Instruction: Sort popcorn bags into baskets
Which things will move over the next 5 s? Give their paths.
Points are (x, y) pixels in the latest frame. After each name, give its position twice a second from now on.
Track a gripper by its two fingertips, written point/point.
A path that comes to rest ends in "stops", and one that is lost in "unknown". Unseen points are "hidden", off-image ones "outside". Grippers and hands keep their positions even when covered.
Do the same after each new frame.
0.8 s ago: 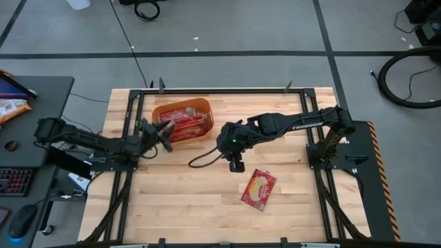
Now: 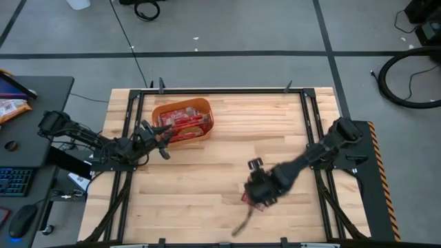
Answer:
red popcorn bag: (258, 189) (258, 189) (258, 189) (257, 189) (247, 186) (225, 170) (205, 143) (188, 126) (180, 122) stops
robot's left gripper: (172, 125)/(176, 130) (173, 130)/(176, 135) (173, 130)/(176, 135) (173, 130)/(176, 135) (174, 130)/(177, 135) (176, 135)/(178, 140) (168, 137)/(171, 143) (166, 142)/(168, 149) (165, 140)/(167, 146) (167, 147)/(169, 154) (166, 141)/(169, 148)
robot's right gripper: (255, 185)/(253, 179) (272, 195)/(269, 189) (272, 195)/(269, 190) (270, 193)/(268, 189) (261, 191)/(261, 191) (235, 170)/(235, 170) (216, 144)/(216, 144) (197, 125)/(197, 125) (196, 123)/(196, 119) (218, 121)/(219, 118) (242, 130)/(243, 127)

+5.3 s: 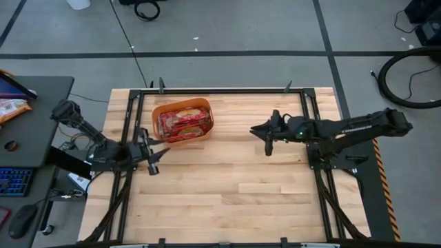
robot's left gripper: (168, 141)/(170, 148) (179, 138)/(180, 144) (173, 132)/(173, 138) (166, 128)/(167, 134) stops
robot's right gripper: (249, 131)/(250, 128) (257, 134)/(258, 132) (268, 136)/(268, 133) (271, 137)/(272, 135) stops

